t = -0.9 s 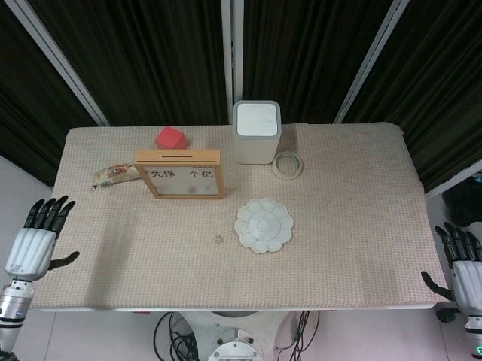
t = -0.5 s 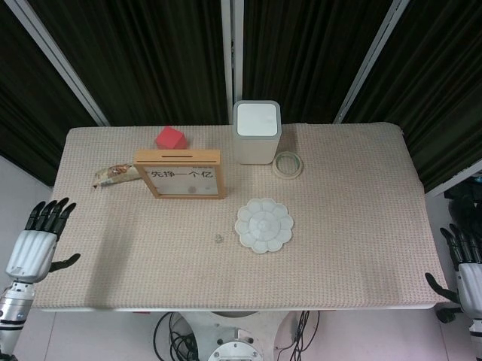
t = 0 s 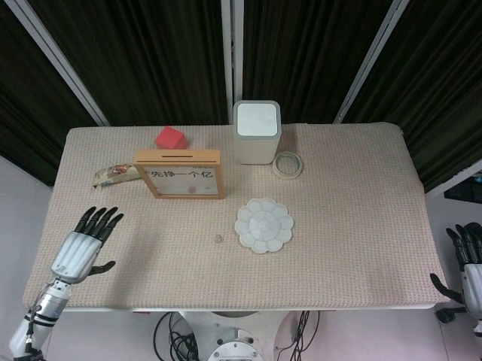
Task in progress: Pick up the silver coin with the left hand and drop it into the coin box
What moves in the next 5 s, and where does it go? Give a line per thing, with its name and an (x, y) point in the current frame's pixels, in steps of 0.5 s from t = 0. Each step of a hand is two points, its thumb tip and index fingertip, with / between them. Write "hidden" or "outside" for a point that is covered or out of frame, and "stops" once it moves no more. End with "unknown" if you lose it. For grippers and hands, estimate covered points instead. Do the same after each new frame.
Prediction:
left robot hand: (114, 262)/(123, 215) (172, 265)/(189, 222) (198, 259)/(216, 221) (207, 256)/(219, 227) (213, 253)/(220, 235) (213, 248)/(220, 235) (214, 246)/(219, 237) (214, 244)/(219, 237) (216, 243)/(220, 236) stops
right robot hand: (432, 275)/(447, 229) (433, 275)/(450, 229) (438, 274)/(455, 229) (440, 273)/(457, 228) (439, 273)/(457, 228) (440, 273)/(457, 229) (441, 273)/(458, 229) (441, 274)/(458, 229) (442, 274)/(459, 230) stops

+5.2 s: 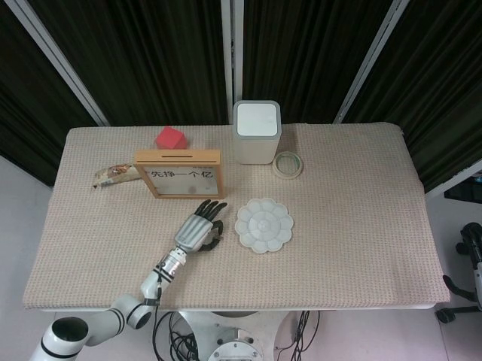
silver coin: (219, 237) (218, 236) (216, 237) (194, 239) (141, 218) (147, 167) (177, 148) (176, 153) (176, 155) (179, 162) (192, 188)
left robot hand: (218, 239)/(220, 234) (217, 238)/(218, 234) (215, 239)/(215, 235) (193, 240)/(194, 236) (140, 221)/(139, 217) (145, 169)/(145, 164) (176, 149)/(175, 145) (176, 153)/(175, 150) (176, 156)/(175, 153) (175, 156)/(176, 148) (166, 161)/(173, 132)
right robot hand: (444, 276)/(461, 230) (444, 275)/(460, 230) (444, 275)/(460, 230) (443, 275)/(460, 230) (434, 273)/(451, 228) (431, 272)/(446, 226) (433, 271)/(449, 226) (436, 271)/(452, 226) (437, 271)/(454, 225) stops

